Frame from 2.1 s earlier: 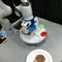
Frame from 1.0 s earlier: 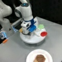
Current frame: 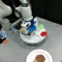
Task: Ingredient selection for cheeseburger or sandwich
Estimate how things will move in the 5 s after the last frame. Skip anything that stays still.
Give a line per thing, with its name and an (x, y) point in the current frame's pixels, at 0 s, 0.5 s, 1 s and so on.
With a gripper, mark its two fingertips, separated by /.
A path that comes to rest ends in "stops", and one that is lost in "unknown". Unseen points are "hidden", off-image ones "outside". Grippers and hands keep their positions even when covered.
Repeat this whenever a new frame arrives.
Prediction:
yellow cheese slice: (22, 30) (22, 31) (22, 32) (22, 32) (22, 33) (22, 34) (22, 34) (22, 35) (23, 35) (23, 37) (24, 38)
red tomato slice: (44, 34) (44, 33) (44, 33) (44, 32) (44, 31) (44, 30) (44, 30) (44, 29) (43, 29) (42, 28) (41, 27)
green lettuce leaf: (41, 27) (40, 26) (39, 26) (39, 26) (38, 25) (37, 25) (36, 25) (36, 25) (35, 25) hidden hidden
brown bread slice: hidden hidden hidden hidden (26, 26) (26, 27) (25, 27) (25, 27) (24, 28) (24, 29) (23, 30)
robot gripper: (29, 36)/(35, 31) (30, 36)/(35, 31) (30, 36)/(35, 31) (30, 36)/(34, 30) (31, 36)/(34, 30) (31, 36)/(34, 30) (32, 36)/(33, 30) (33, 36)/(33, 30) (33, 36)/(33, 30) (34, 36)/(32, 30) (35, 36)/(32, 30)

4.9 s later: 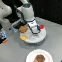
yellow cheese slice: (24, 38) (25, 38) (25, 38) (25, 38) (25, 38) (25, 38) (25, 38) (25, 38) (25, 38) (24, 38) (24, 38)
red tomato slice: (42, 27) (41, 26) (40, 26) (40, 26) (40, 26) (40, 26) (40, 26) (40, 26) (41, 26) (41, 27) (41, 27)
green lettuce leaf: hidden (30, 25) (30, 25) (30, 25) (30, 25) (30, 25) (30, 25) (30, 25) (30, 25) (31, 25) (31, 25)
robot gripper: (35, 36)/(32, 30) (36, 36)/(32, 30) (37, 36)/(32, 30) (37, 35)/(32, 30) (37, 35)/(32, 30) (36, 36)/(32, 30) (36, 36)/(32, 30) (36, 35)/(32, 29) (36, 34)/(33, 29) (38, 32)/(34, 26) (39, 31)/(36, 25)

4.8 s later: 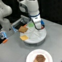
robot gripper: (39, 31)/(35, 25) (38, 31)/(36, 25) (37, 30)/(36, 23) (35, 28)/(36, 22) (32, 28)/(34, 22) (30, 29)/(32, 22) (26, 31)/(30, 24) (22, 34)/(26, 26) (20, 35)/(25, 26) (19, 36)/(22, 27) (19, 39)/(21, 30)

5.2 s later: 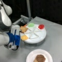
robot gripper: (19, 40)/(21, 31) (20, 43)/(22, 35) (19, 44)/(21, 36) (19, 45)/(20, 37) (21, 44)/(22, 36) (21, 43)/(22, 37) (21, 42)/(21, 39) (21, 41)/(21, 40) (22, 41)/(22, 39) (22, 43)/(22, 37) (21, 44)/(22, 36)

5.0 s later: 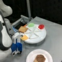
yellow cheese slice: (24, 38) (24, 38) (24, 38) (24, 38) (24, 38) (24, 38) (24, 38) (24, 38) (24, 38) (23, 39) (23, 39)
robot gripper: (21, 44)/(22, 36) (21, 44)/(22, 36) (21, 44)/(22, 36) (20, 43)/(21, 35) (20, 43)/(21, 35) (21, 42)/(21, 36) (21, 40)/(21, 38) (21, 39)/(21, 38) (21, 39)/(21, 39) (20, 40)/(20, 39) (19, 40)/(19, 39)

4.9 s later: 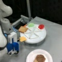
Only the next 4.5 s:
yellow cheese slice: (22, 39) (23, 38) (32, 38) (38, 44) (40, 48) (41, 51) (41, 54) (40, 56) (40, 56) hidden
robot gripper: (19, 40)/(19, 40) (20, 40)/(20, 39) (28, 39)/(28, 38) (34, 45)/(34, 44) (37, 49)/(37, 48) (38, 51)/(38, 50) (38, 54)/(38, 54) (37, 56)/(37, 55) (37, 57)/(37, 56) (38, 57)/(38, 57)

